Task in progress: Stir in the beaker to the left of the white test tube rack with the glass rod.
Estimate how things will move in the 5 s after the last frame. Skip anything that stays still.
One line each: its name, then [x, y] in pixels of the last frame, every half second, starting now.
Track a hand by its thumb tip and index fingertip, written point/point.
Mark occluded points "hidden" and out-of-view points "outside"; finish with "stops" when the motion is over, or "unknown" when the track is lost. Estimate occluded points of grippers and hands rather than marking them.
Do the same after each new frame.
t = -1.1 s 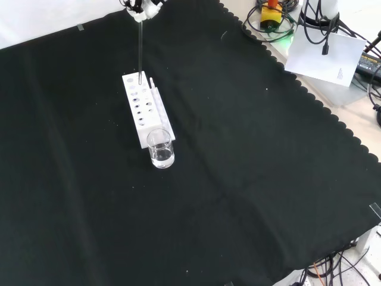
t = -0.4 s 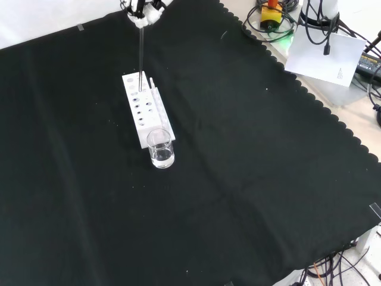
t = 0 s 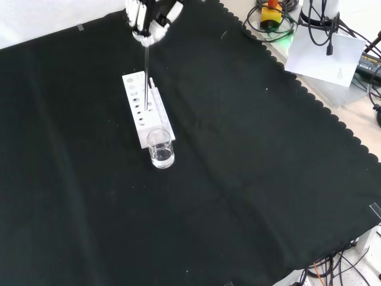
glass stirring rod: [146, 73] [150, 90] [158, 110] [158, 118] [157, 126] [157, 129] [154, 128] [157, 124] [154, 128] [153, 127] [159, 125]
white five-fingered robot hand: [150, 41]/[145, 44] [153, 60]/[148, 62] [161, 81]/[156, 83] [160, 90]/[155, 93] [159, 99]/[154, 102] [159, 103]/[154, 106] [155, 102]/[150, 105] [158, 97]/[154, 100] [156, 101]/[151, 104] [155, 101]/[150, 104] [160, 99]/[155, 102]

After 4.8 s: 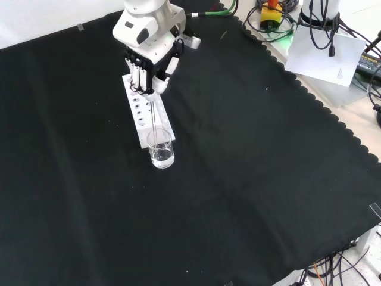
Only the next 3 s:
glass stirring rod: [154, 122] [167, 128] [158, 128] [161, 129] [162, 129] [159, 126] [157, 125]
white five-fingered robot hand: [155, 96]/[150, 98] [168, 104]/[164, 107] [160, 103]/[155, 105] [162, 104]/[157, 107] [164, 103]/[159, 106] [161, 100]/[156, 103] [159, 98]/[154, 101]

